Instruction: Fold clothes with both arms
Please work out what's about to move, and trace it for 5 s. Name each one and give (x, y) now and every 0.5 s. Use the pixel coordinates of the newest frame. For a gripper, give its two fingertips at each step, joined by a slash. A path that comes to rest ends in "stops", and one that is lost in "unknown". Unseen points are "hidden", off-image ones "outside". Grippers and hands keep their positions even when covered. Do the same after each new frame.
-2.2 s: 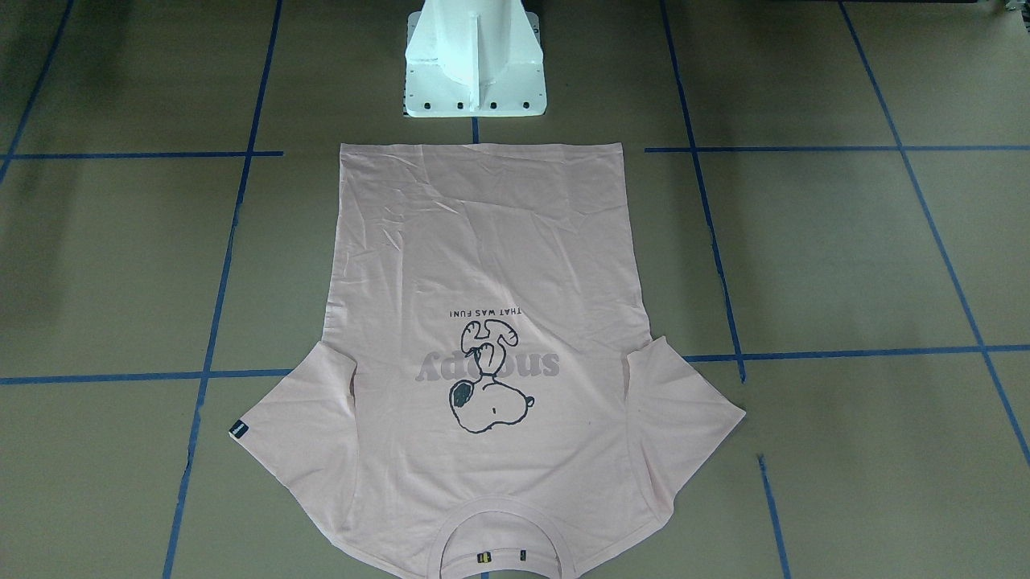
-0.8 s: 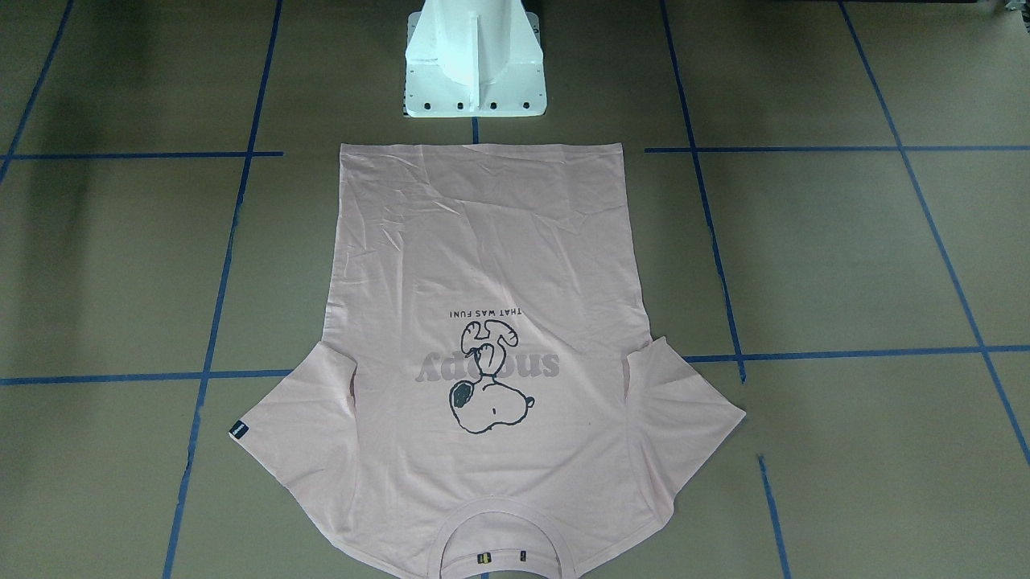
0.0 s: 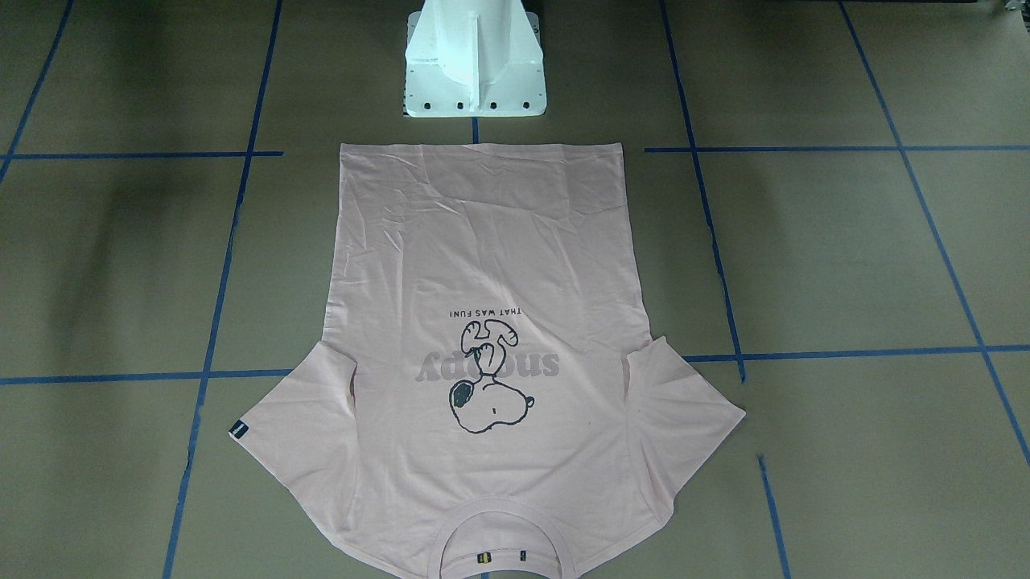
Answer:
robot's left gripper: outside outside outside/(1018, 331) outside/(1013, 331) outside/(1010, 331) outside/(1010, 331) outside/(1009, 331) outside/(1009, 331) outside/(1009, 331) outside/(996, 330) (948, 382)/(880, 352)
robot's right gripper: outside (124, 446)/(50, 455) (248, 449)/(194, 450) (265, 439)/(221, 439) (262, 435)/(225, 436) (261, 432)/(229, 432) (250, 432)/(248, 432) (296, 407)/(294, 406) (377, 417)/(374, 416) (414, 425)/(374, 418) (375, 445)/(301, 443)

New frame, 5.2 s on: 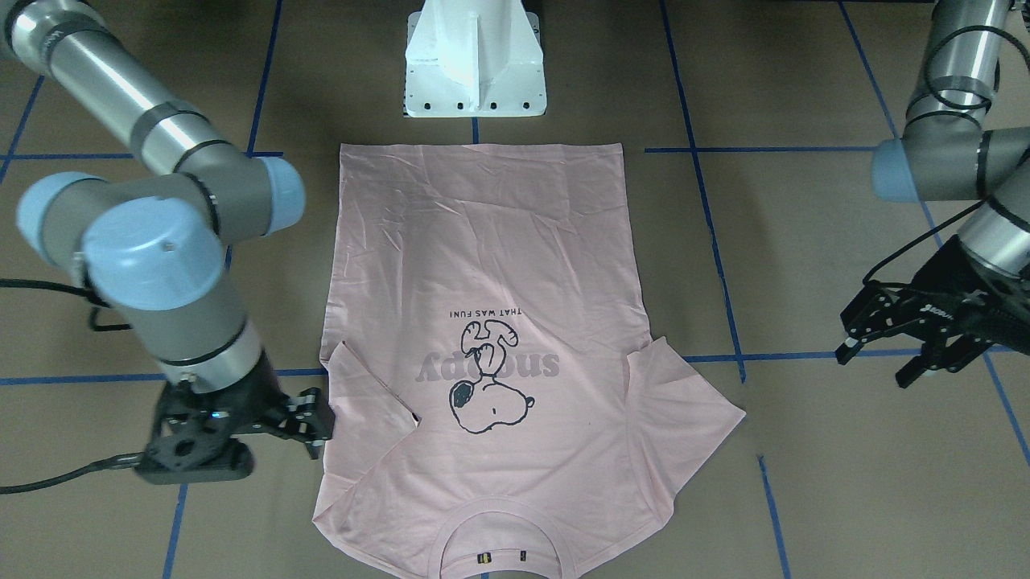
robot's left gripper: (898, 384)/(837, 361) (795, 399)/(751, 393) (756, 413)/(722, 413) (750, 419)/(720, 419) (730, 422)/(728, 422) (711, 416)/(710, 416) (643, 407)/(642, 407) (615, 406)/(588, 409) (613, 359)/(548, 356) (598, 275)/(535, 261) (593, 187)/(537, 171)
robot's right gripper: (313, 452)/(235, 457) (119, 441)/(39, 460) (86, 428)/(8, 448) (86, 426)/(8, 446) (86, 427)/(8, 447) (86, 428)/(8, 448) (88, 429)/(9, 449) (91, 429)/(12, 449) (144, 400)/(70, 417) (292, 282)/(228, 286) (346, 167)/(294, 164)

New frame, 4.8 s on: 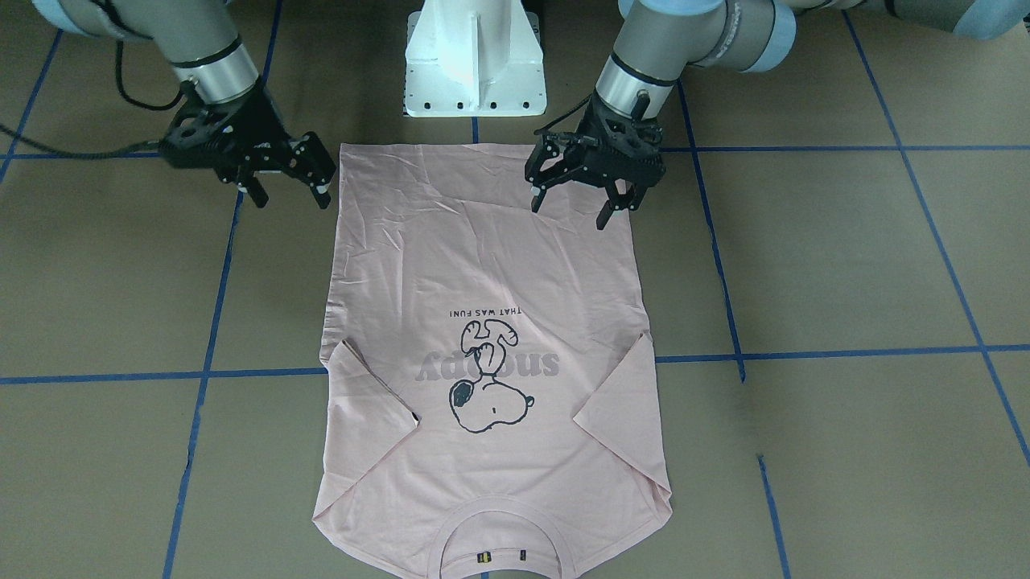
robot's left gripper: (595, 227)/(535, 210) (597, 167)/(548, 158) (622, 160)/(589, 161) (627, 161)/(598, 162) (626, 159)/(597, 161) (624, 159)/(598, 160) (612, 157)/(605, 157) (608, 155)/(606, 155) (604, 153)/(603, 153) stops
robot's right gripper: (327, 206)/(269, 205) (360, 142)/(313, 141) (358, 131)/(313, 133) (357, 132)/(312, 134) (357, 132)/(312, 134) (357, 132)/(312, 134) (357, 132)/(312, 134) (357, 133)/(314, 134) (353, 140)/(327, 138) (361, 151)/(334, 146) (361, 152)/(335, 148)

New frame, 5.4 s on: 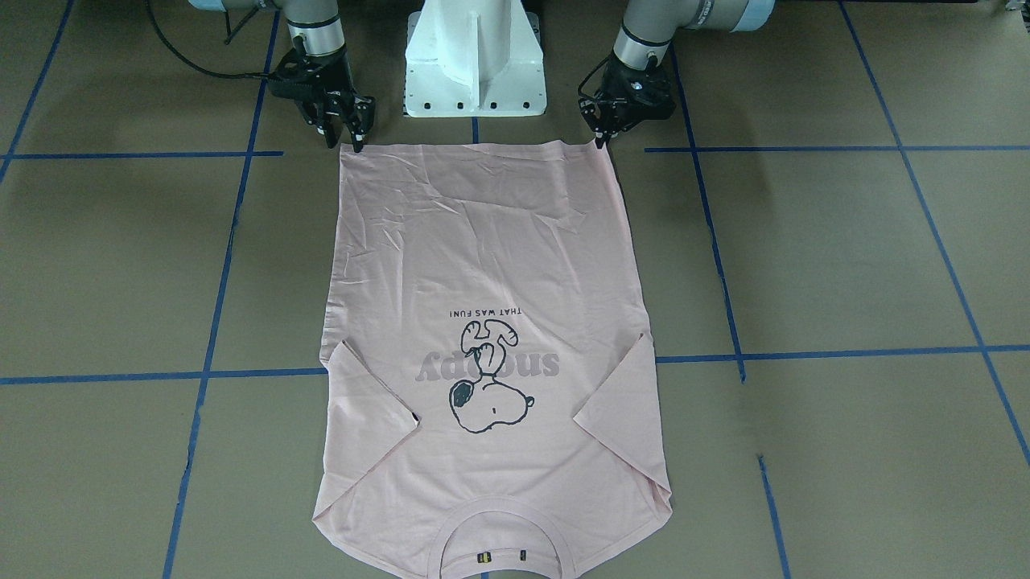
pink Snoopy T-shirt: (489, 370) (489, 370) (489, 368) (489, 344) (491, 314) (492, 283) (501, 297) (511, 319) (514, 329) stops
robot's left gripper: (599, 149)/(598, 149) (599, 148)/(598, 148) (597, 145)/(596, 145) (591, 98)/(590, 97) (600, 1)/(598, 0) (611, 81)/(610, 81) (645, 174)/(644, 174) (673, 267)/(672, 267) (689, 348)/(688, 348) (712, 363)/(677, 360) (732, 315)/(670, 304)
robot's right gripper: (360, 152)/(335, 148) (356, 153)/(349, 152) (357, 151)/(356, 151) (343, 116)/(342, 116) (315, 31)/(313, 30) (325, 85)/(324, 84) (343, 205)/(342, 204) (358, 322)/(357, 322) (356, 402)/(355, 402) (371, 419)/(339, 412) (380, 403)/(312, 397)

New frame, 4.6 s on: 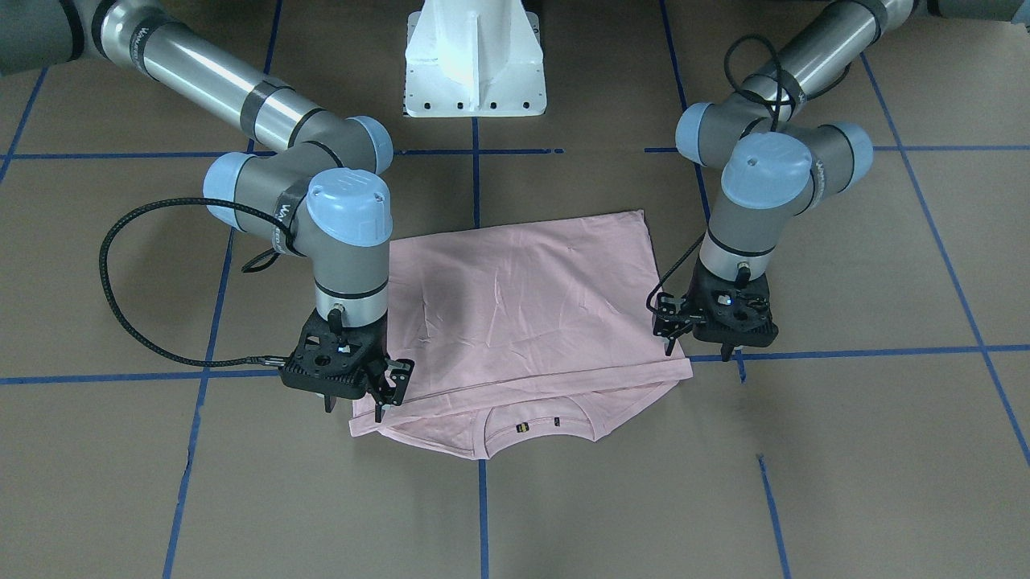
pink Snoopy T-shirt: (512, 333) (512, 333) (512, 333) (512, 333) (512, 333) (512, 333) (537, 351) (581, 384) (622, 414) (631, 423) (631, 423)
robot's left gripper: (718, 359)/(672, 354) (726, 292)/(666, 281) (672, 230)/(626, 227) (650, 221)/(617, 221) (644, 220)/(615, 220) (628, 217)/(628, 217) (671, 241)/(670, 240) (754, 355)/(753, 355) (807, 507)/(806, 507) (833, 521)/(806, 516) (858, 502)/(787, 485)
robot's right gripper: (376, 418)/(336, 410) (374, 398)/(306, 393) (368, 393)/(299, 389) (368, 393)/(299, 389) (367, 394)/(298, 390) (363, 394)/(295, 390) (359, 393)/(291, 388) (358, 392)/(290, 388) (360, 392)/(291, 388) (376, 388)/(308, 382) (460, 368)/(404, 356)

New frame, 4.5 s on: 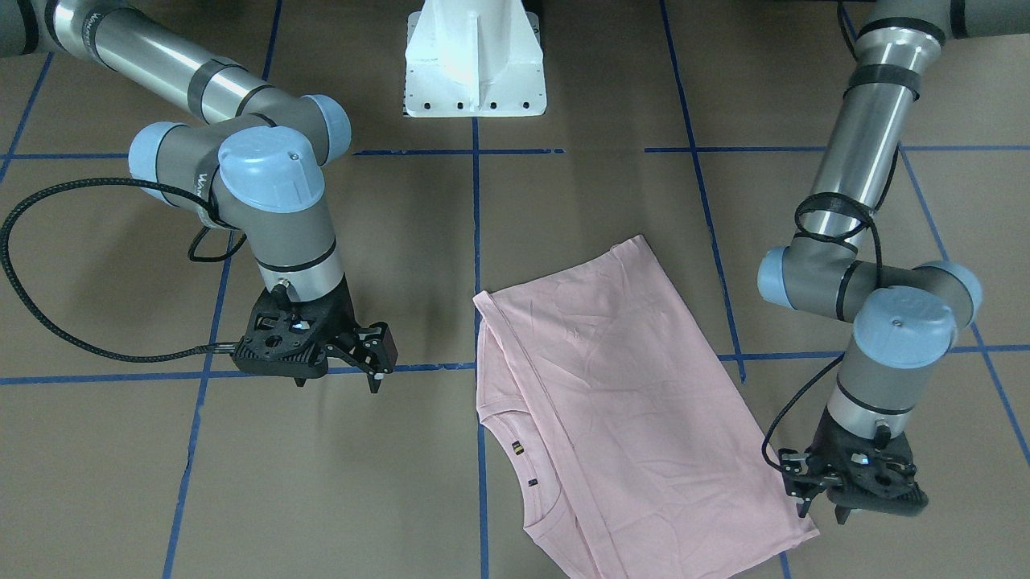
pink Snoopy T-shirt: (631, 423) (631, 423) (631, 423) (631, 423) (631, 423) (631, 423) (630, 422) (629, 420) (603, 396) (564, 360) (524, 324)
robot's left gripper: (833, 521)/(806, 517) (858, 502)/(787, 485) (857, 501)/(786, 483) (856, 501)/(784, 483) (853, 500)/(782, 482) (853, 499)/(781, 481) (854, 494)/(783, 476) (853, 494)/(783, 476) (850, 493)/(778, 475) (832, 487)/(762, 468) (767, 454)/(702, 437)
robot's right gripper: (375, 388)/(307, 383) (458, 369)/(402, 357) (516, 349)/(469, 337) (519, 341)/(478, 330) (516, 333)/(479, 323) (516, 326)/(482, 317) (504, 322)/(492, 319) (498, 319)/(496, 319) (478, 304)/(476, 304) (430, 242)/(428, 242) (438, 194)/(436, 193)

